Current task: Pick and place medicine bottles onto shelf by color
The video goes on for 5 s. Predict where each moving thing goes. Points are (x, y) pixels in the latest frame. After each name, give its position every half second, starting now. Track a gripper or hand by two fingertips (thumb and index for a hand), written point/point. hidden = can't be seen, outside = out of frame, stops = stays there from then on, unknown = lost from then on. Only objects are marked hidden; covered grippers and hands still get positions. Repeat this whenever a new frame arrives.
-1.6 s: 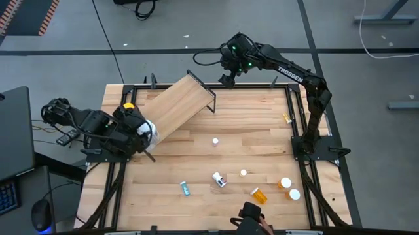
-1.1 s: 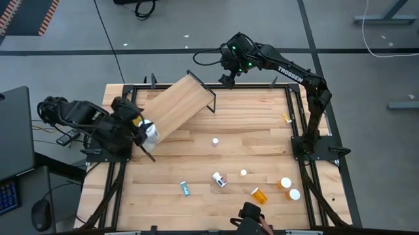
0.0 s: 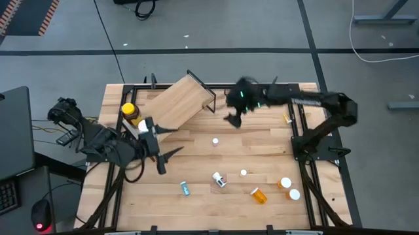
robot's left gripper: (180, 132)/(184, 148) (183, 138)/(187, 153) stops
robot's right gripper: (223, 121)/(227, 109) (222, 144)/(224, 131) (213, 147)/(217, 134) (211, 148)/(215, 135) (212, 146)/(216, 133) (213, 144)/(215, 136) (213, 143)/(215, 136) (212, 143)/(214, 136) (213, 143)/(214, 137) (211, 140)/(213, 134) (215, 143)/(216, 137)

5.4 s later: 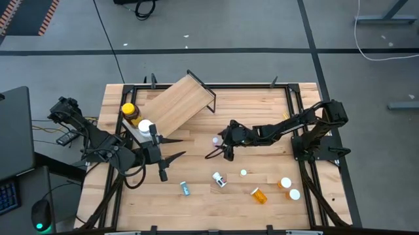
small pink bottle with white cap: (215, 142) (215, 142) (215, 142) (215, 142) (215, 142) (215, 142) (215, 142) (215, 142) (215, 142) (209, 139) (200, 115)
robot's right gripper: (215, 146)/(218, 135) (215, 145)/(218, 134) (215, 146)/(218, 135) (213, 145)/(216, 134) (213, 144)/(216, 134) (213, 145)/(215, 136) (211, 145)/(214, 136) (212, 144)/(214, 137) (212, 143)/(213, 138) (206, 141)/(207, 135) (195, 115)/(197, 109)

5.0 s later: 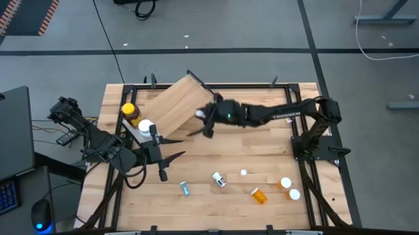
small pink bottle with white cap: (200, 115) (199, 89) (194, 80) (182, 78) (185, 78) (187, 79) stops
human hand: outside outside outside (200, 232)/(202, 225) (203, 228)/(206, 220) (205, 226)/(209, 216) stops
robot's right gripper: (195, 115)/(197, 109) (193, 91)/(196, 85) (188, 80)/(190, 74) (177, 77)/(180, 72) (182, 78)/(184, 73) (184, 77)/(187, 73) (184, 79)/(187, 75) stops

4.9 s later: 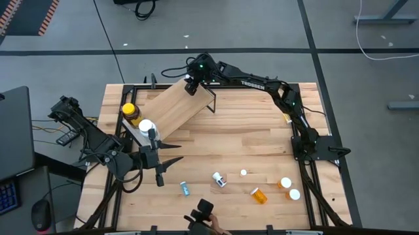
white bottle with dark label: (219, 180) (219, 180) (219, 180) (219, 180) (219, 180) (219, 180) (219, 180) (219, 180) (219, 180) (225, 178) (231, 176)
robot's left gripper: (182, 147)/(184, 157) (182, 146)/(184, 157) (182, 146)/(184, 157) (182, 146)/(184, 157) (182, 146)/(184, 157) (180, 151)/(182, 161) (174, 166)/(174, 177) (167, 178)/(165, 189) stops
robot's right gripper: (184, 80)/(188, 75) (183, 80)/(188, 73) (184, 75)/(189, 67) (199, 91)/(203, 81) (201, 130)/(202, 120) (202, 160)/(205, 150) (215, 170)/(220, 160) (214, 180)/(220, 171) (214, 181)/(219, 171) (215, 180)/(220, 171) (222, 181)/(225, 171)

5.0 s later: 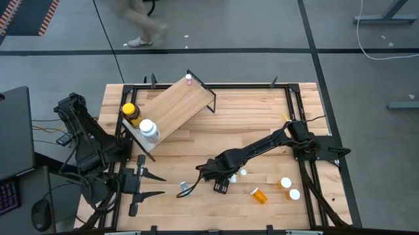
small yellow bottle with white cap: (243, 174) hidden (243, 174) (243, 174) (243, 174) (243, 174) (243, 174) (242, 173) (239, 172) (226, 162) (207, 134)
white bottle with dark label: (231, 176) hidden (236, 176) (236, 176) (236, 176) (236, 176) (236, 176) (236, 176) (232, 176) (221, 176) (208, 177)
robot's right gripper: (222, 181)/(225, 171) (231, 179)/(235, 169) (244, 181)/(250, 172) (249, 180)/(255, 171) (246, 178)/(251, 169) (243, 177)/(247, 168) (241, 177)/(245, 169) (242, 176)/(244, 170) (240, 174)/(242, 169) (223, 169)/(226, 163) (204, 134)/(207, 129)

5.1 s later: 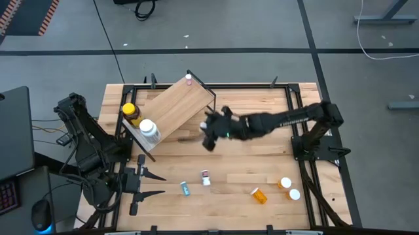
small yellow bottle with white cap: (204, 127) (203, 101) (202, 90) (198, 88) (198, 83) (200, 75) hidden hidden hidden hidden (196, 88)
white bottle with dark label: (206, 178) (196, 180) (191, 181) stops
robot's left gripper: (166, 181)/(165, 191) (166, 181)/(165, 192) (166, 173)/(166, 184) (162, 157)/(165, 167) stops
robot's right gripper: (201, 127)/(204, 122) (200, 102)/(204, 98) (201, 89)/(204, 84) (195, 91)/(198, 87) (197, 86)/(200, 82) (196, 75)/(200, 71) (196, 88)/(199, 84) (193, 89)/(197, 84) (193, 88)/(198, 83) (194, 84)/(199, 77) (215, 97)/(221, 88)

